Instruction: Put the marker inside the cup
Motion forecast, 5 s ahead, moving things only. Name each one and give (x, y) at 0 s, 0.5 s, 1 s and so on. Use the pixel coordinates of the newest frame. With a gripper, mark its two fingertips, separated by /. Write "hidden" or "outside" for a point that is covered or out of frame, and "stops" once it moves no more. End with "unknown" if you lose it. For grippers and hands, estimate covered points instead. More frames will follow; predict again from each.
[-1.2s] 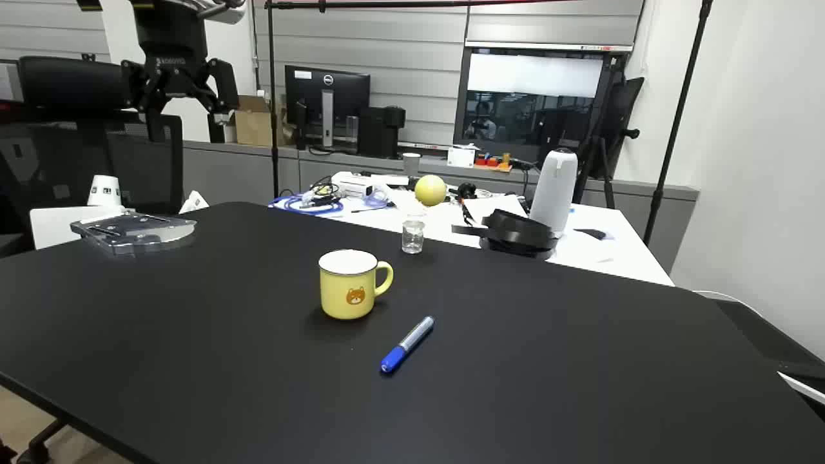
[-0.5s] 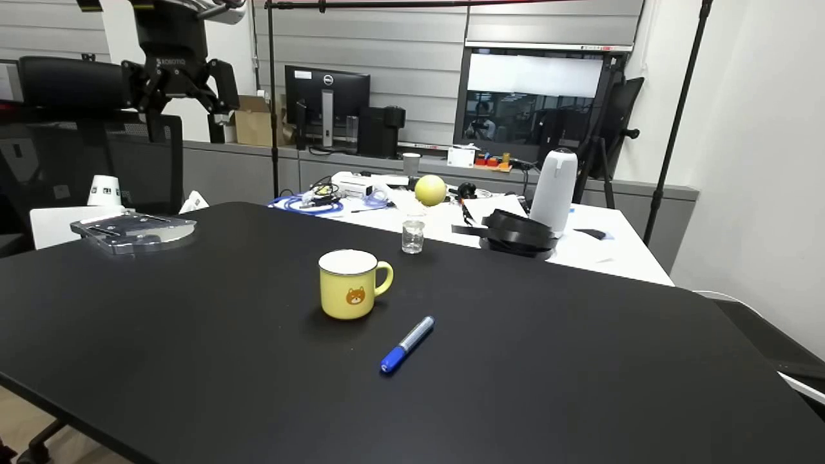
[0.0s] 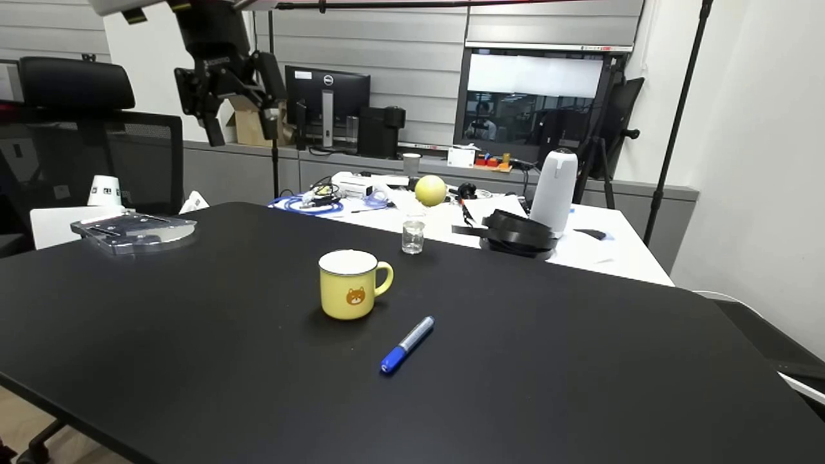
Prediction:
blue-capped marker: (407, 344) (407, 344) (407, 344) (407, 344) (407, 344) (407, 344) (407, 344) (407, 344) (408, 345) (410, 347) (395, 318)
black robot gripper: (217, 146)/(271, 139) (298, 164)/(351, 165) (325, 173)/(378, 180) (361, 189)/(419, 213) (395, 231)/(454, 265) (406, 255)/(463, 293) (396, 291)/(454, 327) (392, 312)/(446, 343) (394, 329)/(438, 352) (410, 337)/(426, 346) (396, 309)/(411, 316)

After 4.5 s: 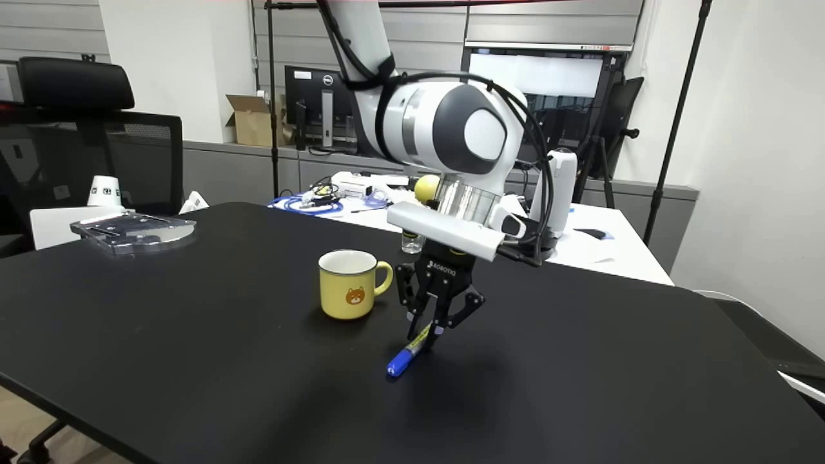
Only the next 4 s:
blue-capped marker: (411, 349) (396, 320) (381, 291) (368, 258) (356, 224) (349, 236) (352, 242) (356, 245) (361, 247)
black robot gripper: (411, 339)/(427, 348) (397, 311)/(412, 318) (382, 282)/(398, 288) (367, 252)/(383, 257) (351, 221)/(368, 227) (344, 235)/(361, 242) (345, 243)/(361, 249) (348, 247)/(363, 253) (351, 251)/(365, 256)

